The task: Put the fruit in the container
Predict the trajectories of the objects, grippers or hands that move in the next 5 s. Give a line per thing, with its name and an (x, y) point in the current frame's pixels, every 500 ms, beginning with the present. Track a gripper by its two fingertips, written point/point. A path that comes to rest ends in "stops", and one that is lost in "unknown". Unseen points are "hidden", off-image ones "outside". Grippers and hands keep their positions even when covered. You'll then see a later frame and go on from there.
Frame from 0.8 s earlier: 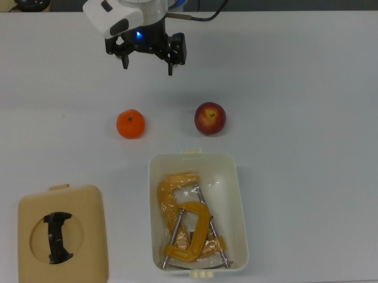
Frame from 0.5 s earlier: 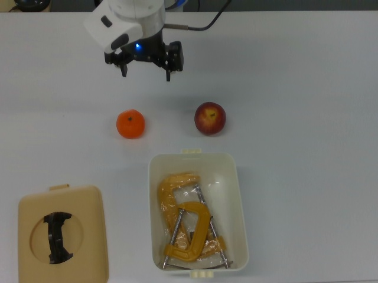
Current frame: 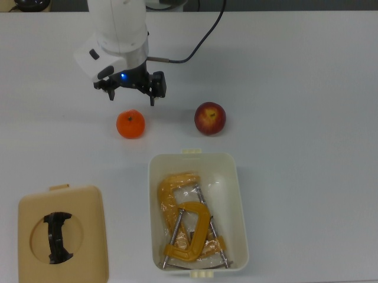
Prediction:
orange: (131, 124) (131, 124) (128, 124) (127, 118) (159, 124) (174, 166) (171, 190) stops
red apple: (210, 119) (210, 119) (210, 119) (210, 119) (210, 119) (210, 119) (210, 119) (210, 119) (209, 118) (205, 118) (201, 119)
gripper: (115, 99)/(152, 103) (113, 114)/(148, 118) (115, 119)/(144, 123) (114, 114)/(141, 119) (144, 113)/(174, 119) (164, 154)/(190, 167) (165, 138)/(204, 152) (198, 106)/(236, 112) (207, 107)/(240, 109) (194, 111)/(227, 115) (187, 117)/(219, 121)

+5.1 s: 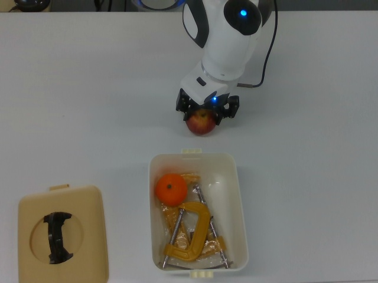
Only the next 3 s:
red apple: (201, 119) (207, 121) (195, 136) (194, 191) (202, 240) (203, 237) (219, 221)
gripper: (188, 119)/(218, 122) (191, 120)/(224, 125) (178, 130)/(214, 141) (168, 155)/(204, 172) (172, 122)/(211, 131) (166, 101)/(207, 104) (161, 102)/(202, 105)

